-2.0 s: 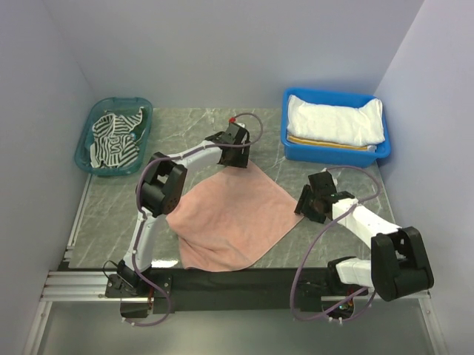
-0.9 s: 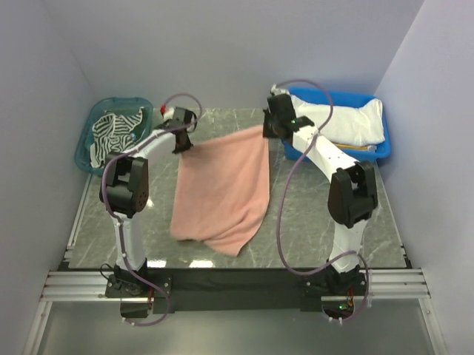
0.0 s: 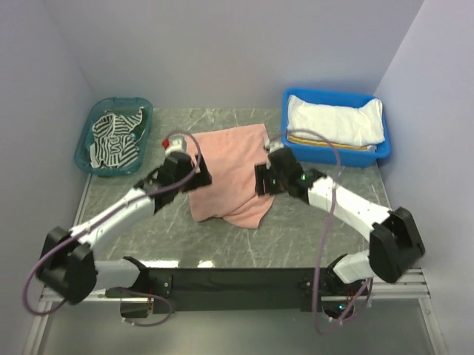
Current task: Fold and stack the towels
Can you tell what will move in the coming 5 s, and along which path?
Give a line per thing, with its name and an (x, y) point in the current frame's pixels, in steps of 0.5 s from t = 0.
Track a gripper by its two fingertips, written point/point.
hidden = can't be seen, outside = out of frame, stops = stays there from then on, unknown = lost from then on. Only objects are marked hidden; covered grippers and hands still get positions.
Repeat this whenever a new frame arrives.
pink towel: (230, 175) (230, 175) (230, 174) (229, 171) (224, 177) (224, 177) (224, 176) (224, 176) (222, 172) (218, 188) (218, 213)
robot's left gripper: (187, 182)/(210, 176) (188, 215)/(210, 212) (200, 213)/(211, 212) (199, 180)/(199, 180) (185, 153)/(191, 152) (173, 159)/(196, 152) (176, 195)/(198, 189) (187, 197)/(199, 194) (189, 181)/(189, 181) (175, 209)/(177, 208) (160, 228)/(177, 219)
robot's right gripper: (256, 190)/(270, 187) (251, 222)/(264, 219) (251, 227)/(256, 225) (256, 202)/(256, 202) (273, 182)/(273, 182) (271, 186)/(283, 186) (268, 205)/(280, 205) (265, 208)/(275, 208) (272, 202)/(272, 202) (277, 214)/(277, 214) (280, 228)/(288, 228)

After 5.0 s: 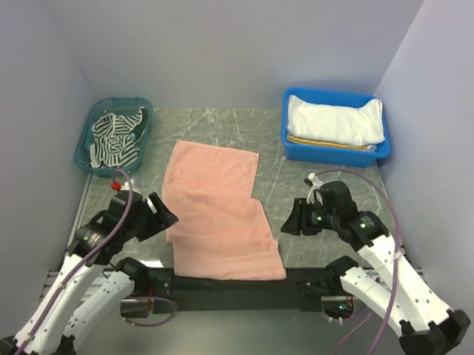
pink towel: (218, 213) (219, 213) (220, 211) (221, 192) (221, 189) (219, 182) (221, 177) (221, 175) (221, 175) (221, 178) (219, 182)
robot's left gripper: (160, 227)/(177, 218) (174, 208)/(189, 202) (190, 194)/(199, 190) (188, 156)/(203, 150) (187, 178)/(202, 172) (195, 194)/(207, 190) (187, 178)/(208, 170) (128, 175)/(150, 160) (114, 187)/(136, 171) stops
robot's right gripper: (281, 229)/(288, 229) (261, 211)/(266, 211) (241, 209)/(243, 208) (243, 168)/(250, 168) (236, 202)/(245, 199) (236, 208)/(244, 206) (242, 202)/(250, 199) (198, 232)/(205, 217) (193, 229)/(196, 219) (189, 227)/(189, 227) (195, 235)/(198, 227)

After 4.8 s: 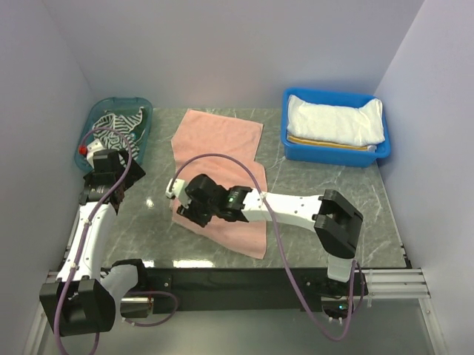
pink towel: (220, 181) (218, 183) (218, 183) (218, 183) (219, 184) (219, 186) (219, 194) (219, 195) (220, 197) (226, 205) (227, 208)
robot's left gripper: (116, 186)/(137, 170) (118, 186)/(140, 170) (118, 186)/(140, 170) (118, 186)/(140, 170) (118, 186)/(140, 170) (118, 186)/(140, 170) (124, 185)/(145, 170) (174, 192)/(193, 182) (196, 203)/(206, 198) (195, 221)/(209, 214) (186, 154)/(200, 146)
robot's right gripper: (190, 221)/(194, 213) (195, 236)/(198, 230) (180, 236)/(181, 232) (186, 228)/(187, 225) (194, 221)/(196, 219) (187, 243)/(188, 241) (191, 266)/(192, 262) (238, 190)/(248, 187) (245, 207)/(251, 205) (256, 201)/(262, 200) (246, 151)/(251, 150)

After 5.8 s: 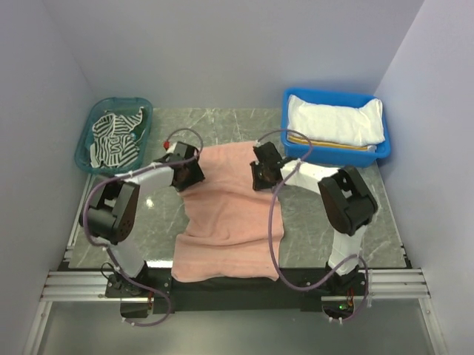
pink towel: (229, 212) (228, 215) (228, 218) (227, 220) (227, 220) (227, 220) (227, 220) (227, 219) (227, 217) (224, 207) (222, 195)
robot's left gripper: (188, 187)/(202, 181) (178, 192)/(199, 188) (166, 169)/(187, 168) (163, 175)/(184, 174) (164, 175)/(185, 175) (165, 176)/(185, 175) (164, 173)/(184, 172) (167, 172)/(180, 171) (173, 170)/(180, 169) (176, 167)/(176, 167) (170, 105)/(170, 105)
robot's right gripper: (253, 189)/(256, 189) (251, 181)/(265, 176) (251, 164)/(259, 157) (252, 152)/(257, 147) (252, 159)/(257, 153) (251, 160)/(254, 157) (252, 161)/(252, 161) (252, 161)/(252, 161) (252, 161)/(252, 161) (254, 161)/(254, 161) (258, 111)/(258, 111)

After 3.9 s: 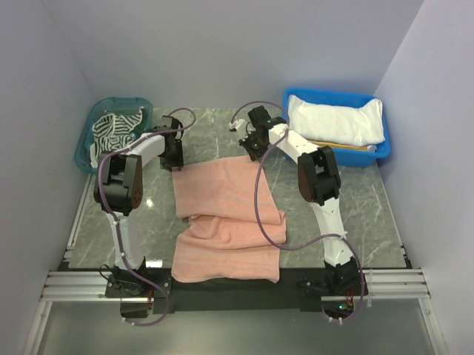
pink towel: (227, 219) (225, 209) (222, 198) (223, 177) (223, 156) (222, 169) (224, 192) (224, 191) (224, 187) stops
robot's left gripper: (172, 171)/(180, 170) (177, 168)/(177, 168) (171, 115)/(171, 115) (169, 87)/(169, 87) (166, 69)/(166, 69) (167, 93)/(167, 93) (170, 153)/(170, 153) (178, 205)/(178, 205) (178, 181)/(178, 181) (170, 152)/(170, 152) (175, 198)/(175, 198)
robot's right gripper: (252, 161)/(252, 161) (253, 161)/(253, 161) (257, 121)/(257, 121) (260, 77)/(260, 77) (263, 57)/(263, 57) (270, 88)/(270, 88) (274, 142)/(274, 142) (268, 193)/(268, 193) (265, 173)/(265, 173) (270, 146)/(270, 146) (273, 190)/(273, 190)

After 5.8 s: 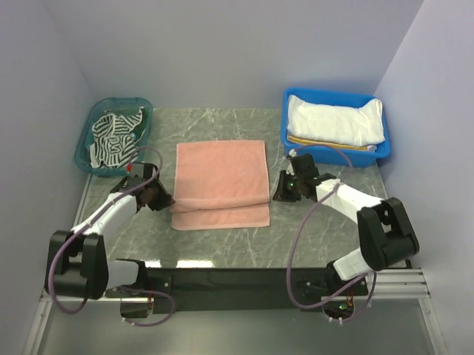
robot's left gripper: (171, 203)/(174, 201) (158, 213)/(174, 199) (146, 184)/(169, 173) (130, 184)/(155, 173) (130, 184)/(155, 174) (137, 185)/(161, 175) (184, 208)/(200, 202) (188, 216)/(202, 211) (188, 216)/(202, 210) (186, 218)/(200, 211) (172, 222)/(185, 214)
robot's right gripper: (274, 199)/(276, 199) (269, 211)/(277, 211) (223, 196)/(237, 186) (217, 215)/(228, 202) (216, 231)/(224, 216) (223, 226)/(232, 214) (229, 184)/(237, 180) (233, 205)/(241, 201) (249, 221)/(257, 217) (258, 235)/(266, 232) (255, 209)/(264, 209)

